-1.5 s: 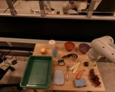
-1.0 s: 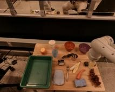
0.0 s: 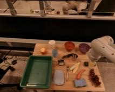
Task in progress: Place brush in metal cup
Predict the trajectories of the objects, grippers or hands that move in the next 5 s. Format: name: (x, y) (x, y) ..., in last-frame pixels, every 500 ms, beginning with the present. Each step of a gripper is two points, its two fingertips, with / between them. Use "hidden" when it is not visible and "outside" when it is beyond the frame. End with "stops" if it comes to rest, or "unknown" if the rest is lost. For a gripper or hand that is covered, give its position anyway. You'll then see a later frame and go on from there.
robot's right gripper: (90, 68)/(87, 55) (90, 68)/(87, 55) (90, 68)/(87, 55) (90, 68)/(87, 55) (90, 68)/(87, 55) (90, 68)/(87, 55) (90, 68)/(87, 55) (83, 67)/(79, 54) (78, 66)/(74, 53) (73, 64)/(69, 52) (70, 63)/(65, 51)

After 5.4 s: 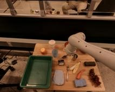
robot's right gripper: (68, 62)/(63, 51) (66, 61)/(61, 51) (65, 60)/(61, 50) (65, 60)/(61, 51) (66, 60)/(62, 51) (66, 60)/(63, 52) (67, 60)/(63, 51) (67, 60)/(63, 51) (66, 60)/(63, 51) (68, 60)/(65, 51) (67, 60)/(65, 51)

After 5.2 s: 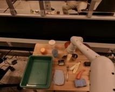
black-handled dish brush: (65, 59) (65, 59) (65, 59) (65, 59) (65, 59) (64, 59) (64, 58) (64, 58) (65, 57) (67, 56) (70, 54)
robot's right gripper: (67, 60)/(64, 52) (67, 60)/(64, 52) (67, 60)/(65, 52) (67, 60)/(64, 52) (66, 58)/(65, 55) (66, 57)/(66, 55) (66, 56)/(66, 55) (66, 56)/(65, 55) (66, 54)/(66, 54) (66, 54)/(66, 53) (68, 52)/(68, 51)

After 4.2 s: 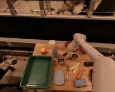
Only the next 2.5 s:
black-handled dish brush: (65, 57) (68, 55) (71, 53) (74, 52) (75, 52) (75, 51)
robot's right gripper: (66, 54)/(66, 53) (67, 53)/(66, 52) (70, 51)/(70, 50) (77, 49)/(77, 48) (80, 49)/(80, 48) (80, 50)/(80, 49)

